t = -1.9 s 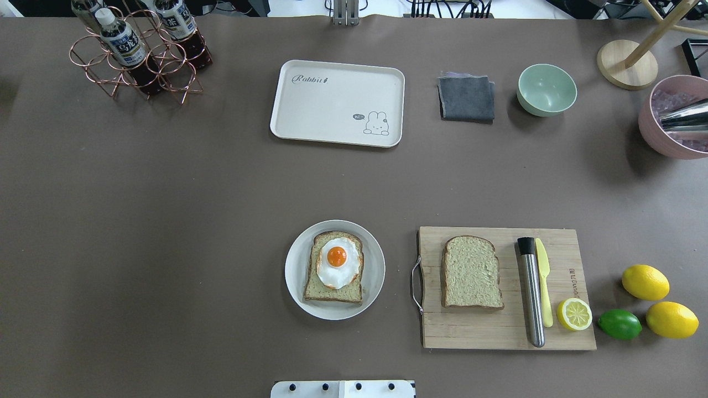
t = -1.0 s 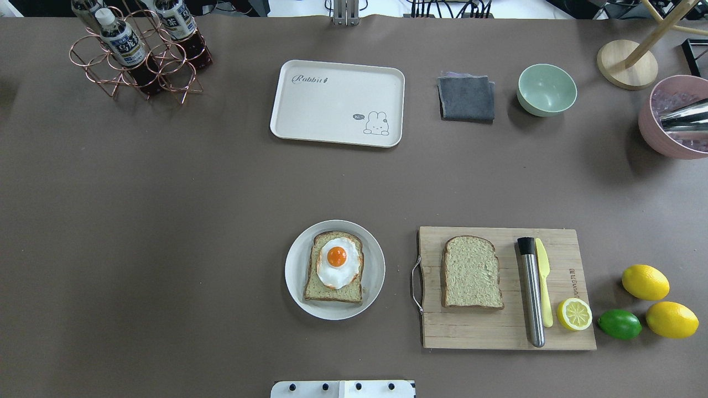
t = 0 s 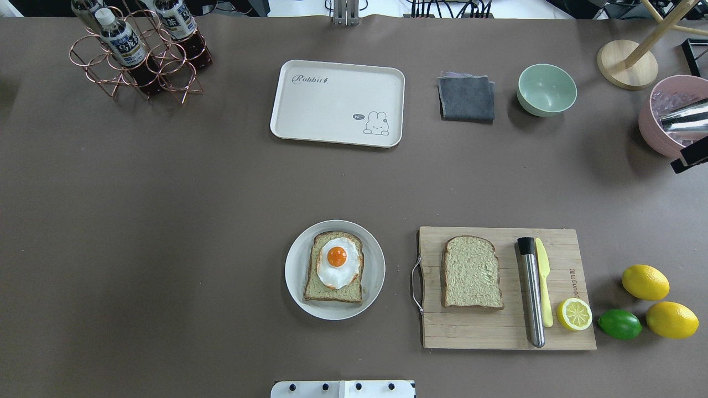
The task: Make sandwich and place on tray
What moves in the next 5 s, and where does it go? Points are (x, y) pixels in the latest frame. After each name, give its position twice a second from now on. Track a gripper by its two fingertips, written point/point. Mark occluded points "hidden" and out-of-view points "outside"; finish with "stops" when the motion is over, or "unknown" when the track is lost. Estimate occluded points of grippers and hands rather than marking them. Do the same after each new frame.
plain bread slice: (472, 272) (472, 272) (472, 272) (472, 272) (472, 272) (472, 272) (472, 272) (472, 272) (465, 271) (449, 266) (395, 259)
robot's right gripper: (675, 169)/outside (617, 173)/(657, 172) (555, 199)/(596, 203) (502, 233)/(542, 241) (481, 259)/(518, 267) (479, 267)/(513, 274) (478, 271)/(507, 276) (486, 273)/(495, 275) (486, 273)/(488, 274) (470, 266)/(472, 266) (421, 257)/(422, 257)

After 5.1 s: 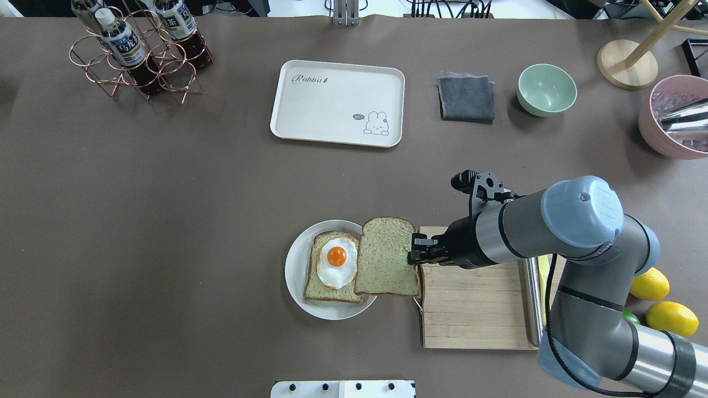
plain bread slice: (387, 258) (351, 269) (331, 270) stops
robot's left gripper: outside outside outside outside outside outside outside outside (82, 213)/(121, 206) (194, 254)/(231, 247) (249, 261)/(279, 256)
robot's right gripper: (412, 259)/(414, 259) (368, 272)/(370, 272) (352, 270)/(354, 270) (353, 267)/(355, 268) (354, 267)/(357, 268) (345, 263)/(368, 267) (361, 240)/(400, 250) (411, 216)/(450, 226) (478, 205)/(516, 211) (568, 196)/(605, 198) (619, 207)/(656, 206)

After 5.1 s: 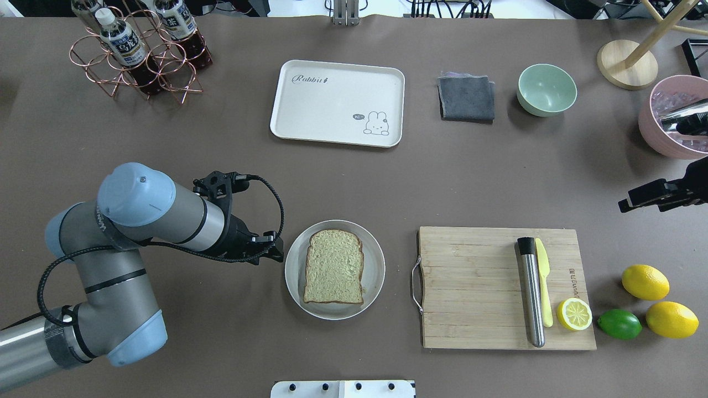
plain bread slice: (334, 266) (334, 266) (334, 266) (336, 266) (338, 266) (340, 264) (337, 232) (333, 182) (331, 126) (333, 100) (336, 92)
round white plate: (335, 270) (335, 270) (335, 270) (337, 270) (339, 268) (340, 266) (337, 235) (333, 185) (330, 130) (331, 104) (334, 96)
bread slice with egg topping: (334, 268) (334, 268) (334, 268) (336, 268) (338, 267) (338, 265) (336, 234) (333, 184) (331, 129) (333, 103) (336, 95)
robot's left gripper: (255, 261)/(283, 257) (274, 264)/(293, 263) (283, 269)/(299, 268) (292, 270)/(293, 270) (292, 269)/(293, 269) (294, 258)/(295, 258) (286, 223)/(287, 222) (285, 170)/(285, 170) (282, 124)/(283, 123) (293, 104)/(294, 104) (293, 100)/(294, 100)

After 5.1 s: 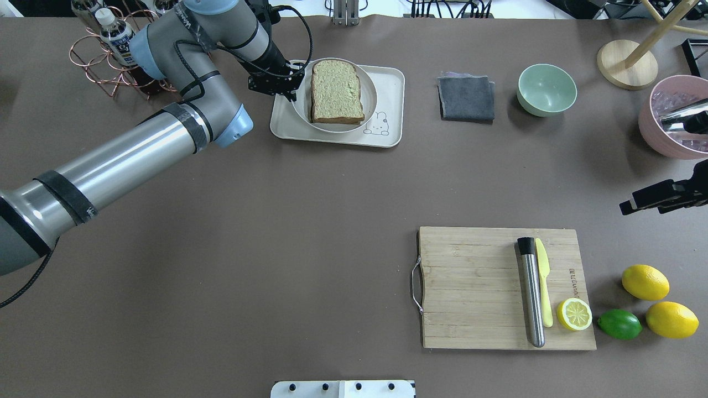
robot's left gripper: (293, 100)/(293, 99) (293, 99)/(294, 99) (293, 101)/(296, 100) (277, 103)/(304, 96) (241, 116)/(271, 111) (140, 121)/(176, 125) outside/(32, 139) outside outside outside outside
robot's right gripper: (623, 210)/(658, 209) (623, 211)/(659, 209) (623, 211)/(658, 210) (623, 212)/(658, 211) (625, 211)/(661, 210) (637, 208)/(675, 207) (680, 196)/outside outside outside outside outside

